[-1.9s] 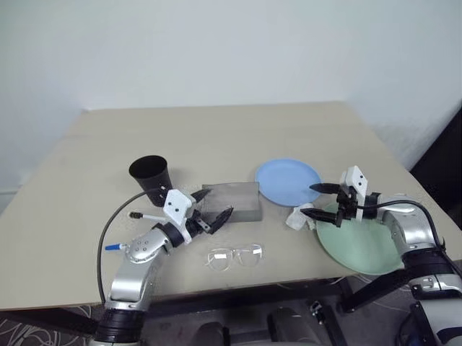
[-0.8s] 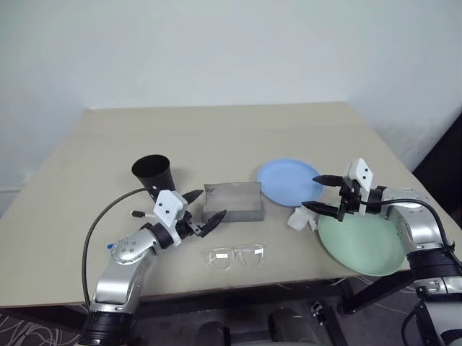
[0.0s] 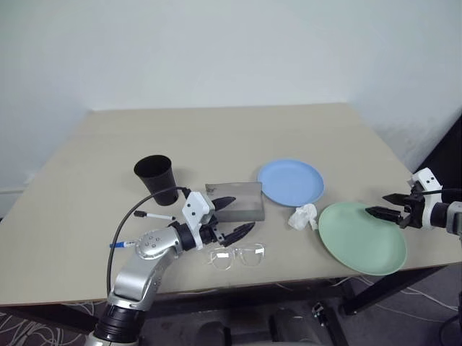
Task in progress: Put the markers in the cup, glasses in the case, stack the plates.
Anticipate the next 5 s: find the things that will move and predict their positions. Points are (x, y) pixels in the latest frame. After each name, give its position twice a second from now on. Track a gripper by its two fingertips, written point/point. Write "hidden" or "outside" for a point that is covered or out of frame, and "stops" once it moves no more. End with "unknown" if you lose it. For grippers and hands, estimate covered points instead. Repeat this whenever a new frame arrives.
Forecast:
green plate: (362, 239) (362, 239) (360, 240) (337, 217) (314, 194) (293, 173) (283, 180) stops
crumpled white tissue: (303, 217) (303, 217) (303, 217) (301, 217) (299, 216) (297, 216) (297, 216) (297, 216) (297, 216) (296, 216) (292, 176)
blue-capped marker: (140, 243) (140, 243) (140, 243) (137, 245) (134, 247) stops
black-capped marker: (154, 216) (154, 216) (154, 216) (151, 217) (148, 219) stops
right gripper: (382, 197)/(365, 209) (380, 207)/(364, 217) (373, 210)/(367, 214) (354, 188)/(349, 191) (335, 166)/(331, 169) (321, 148)/(316, 151) (323, 151)/(310, 157) (317, 178)/(307, 192) (310, 200)/(302, 220) (303, 207)/(300, 213) (301, 167)/(297, 172)

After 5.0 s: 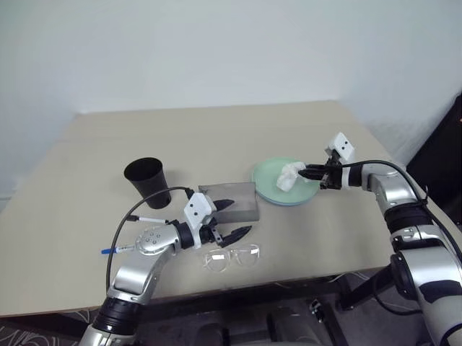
clear-framed glasses: (232, 257) (232, 257) (232, 257) (232, 257) (233, 255) (235, 252) (242, 216) (234, 198) (231, 202) stops
left gripper: (235, 201)/(252, 226) (233, 211)/(244, 241) (233, 224)/(235, 255) (239, 236)/(237, 263) (239, 245)/(238, 258) (238, 244)/(237, 250) (243, 210)/(243, 215) (235, 190)/(235, 194) (236, 196)/(236, 200) (238, 192)/(238, 200) (242, 182)/(242, 187)
right gripper: (301, 167)/(297, 172) (300, 167)/(294, 181) (295, 173)/(289, 192) (294, 177)/(287, 195) (294, 177)/(287, 195) (296, 177)/(288, 195) (302, 164)/(291, 181) (302, 159)/(291, 176) (302, 161)/(290, 177) stops

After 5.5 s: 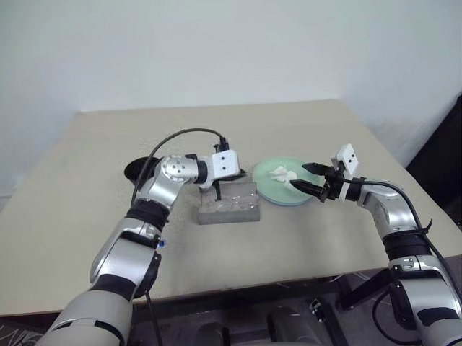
blue-capped marker: (133, 247) (133, 247) (133, 247) (134, 246) (135, 245) (135, 245) (135, 245) (135, 245) (134, 246) (132, 249) (134, 211)
left gripper: (246, 172)/(245, 175) (248, 170)/(248, 173) (246, 161)/(246, 164) (230, 170)/(229, 174) (225, 193)/(224, 197) (223, 205)/(223, 209) (173, 222)/(166, 241) (154, 233)/(146, 258) (148, 240)/(141, 263) (144, 245)/(141, 256) (141, 206)/(142, 213)
right gripper: (302, 166)/(289, 182) (302, 167)/(289, 183) (302, 169)/(289, 184) (302, 169)/(289, 184) (299, 170)/(289, 186) (295, 173)/(286, 190) (290, 175)/(282, 192) (289, 176)/(281, 193) (289, 176)/(280, 193) (288, 177)/(279, 194) (284, 175)/(278, 193)

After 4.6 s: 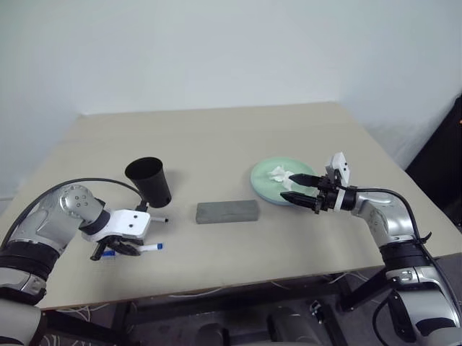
blue-capped marker: (131, 250) (134, 199) (134, 136) (137, 127) (147, 148) (156, 172) stops
black-capped marker: (147, 218) (147, 217) (147, 217) (150, 216) (152, 215) (152, 215) (152, 215) (152, 215) (150, 215) (156, 215) (166, 215)
left gripper: (143, 246)/(141, 254) (140, 194)/(142, 200) (135, 130)/(140, 135) (136, 119)/(142, 123) (145, 140)/(152, 143) (146, 136)/(163, 141) (170, 143)/(178, 164) (171, 188)/(167, 209) (172, 208)/(165, 226) (176, 211)/(171, 224) (183, 211)/(181, 217)
right gripper: (288, 177)/(279, 194) (284, 175)/(277, 193) (280, 171)/(276, 191) (279, 170)/(275, 190) (279, 169)/(274, 188) (279, 168)/(274, 188) (278, 167)/(273, 186) (275, 167)/(270, 187) (278, 167)/(273, 187) stops

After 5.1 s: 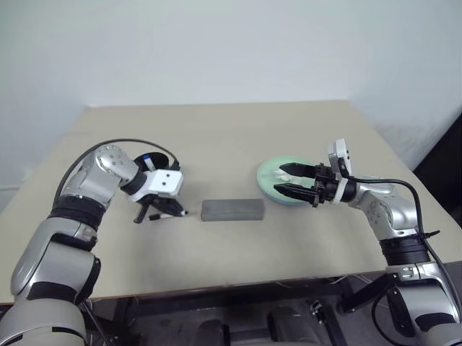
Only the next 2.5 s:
black-capped marker: (168, 215) (180, 152) (138, 116) (143, 137) hidden hidden
left gripper: (184, 210)/(183, 216) (186, 137)/(189, 142) (135, 97)/(141, 102) (140, 119)/(147, 123) (139, 120)/(154, 128) (161, 144)/(179, 157)

